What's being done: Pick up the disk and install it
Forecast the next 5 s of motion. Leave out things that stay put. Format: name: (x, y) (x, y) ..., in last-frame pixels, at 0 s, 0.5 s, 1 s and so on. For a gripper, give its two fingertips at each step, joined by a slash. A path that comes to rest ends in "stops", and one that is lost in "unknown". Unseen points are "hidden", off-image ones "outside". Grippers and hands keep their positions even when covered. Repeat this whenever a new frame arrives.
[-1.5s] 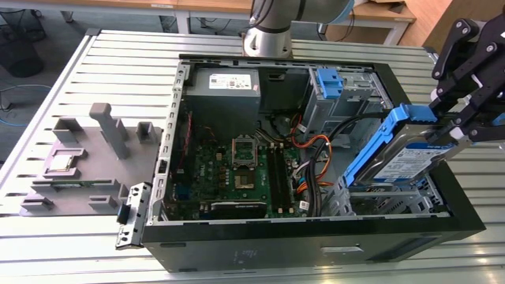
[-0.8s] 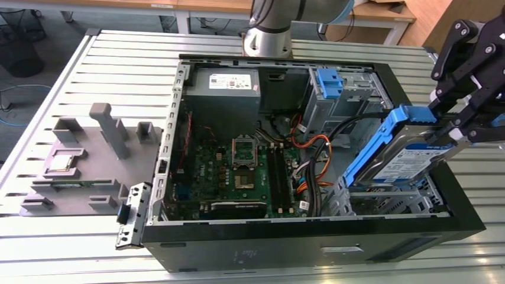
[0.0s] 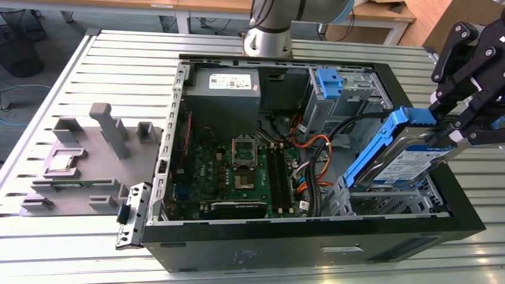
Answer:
hard disk in blue caddy: (405, 151) (404, 152) (403, 154) (401, 156) (398, 159) (395, 163) (392, 167) (390, 169) (387, 172) (385, 174) (380, 180)
gripper: (426, 121)/(436, 140) (426, 123)/(435, 142) (423, 126)/(433, 145) (421, 130)/(430, 149) (417, 135)/(426, 153) (413, 140)/(422, 158) (410, 145)/(418, 163) (406, 149)/(414, 167) (403, 153)/(411, 171) stops

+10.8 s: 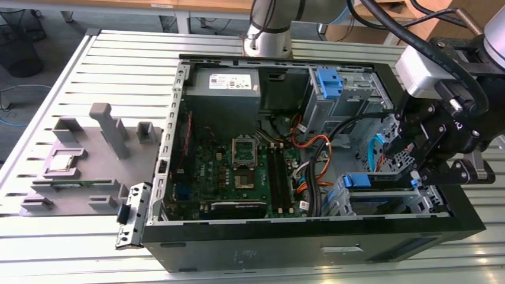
gripper: (396, 150)/(406, 176) (395, 149)/(406, 175) (394, 145)/(404, 171) (392, 142)/(402, 167) (391, 139)/(401, 164) (390, 139)/(400, 163) (389, 137)/(399, 161) stops

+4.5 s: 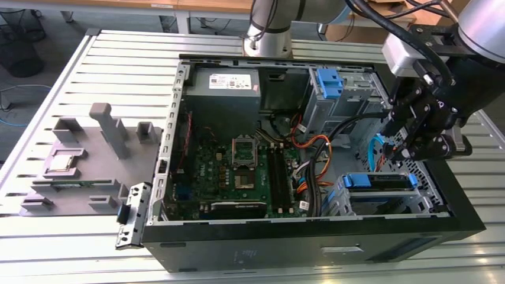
gripper: (390, 133)/(399, 156) (390, 134)/(399, 157) (390, 134)/(399, 157) (390, 135)/(399, 158) (391, 136)/(400, 159) (392, 139)/(401, 161) (391, 140)/(400, 163) stops

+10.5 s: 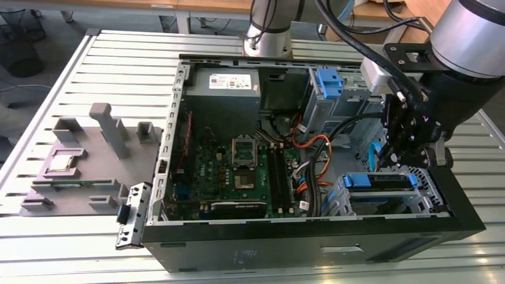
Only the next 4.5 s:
gripper: (388, 158)/(390, 161) (388, 158)/(389, 162) (388, 160)/(389, 164) (388, 161)/(390, 165) (389, 165)/(390, 168) (390, 167)/(391, 171) stops

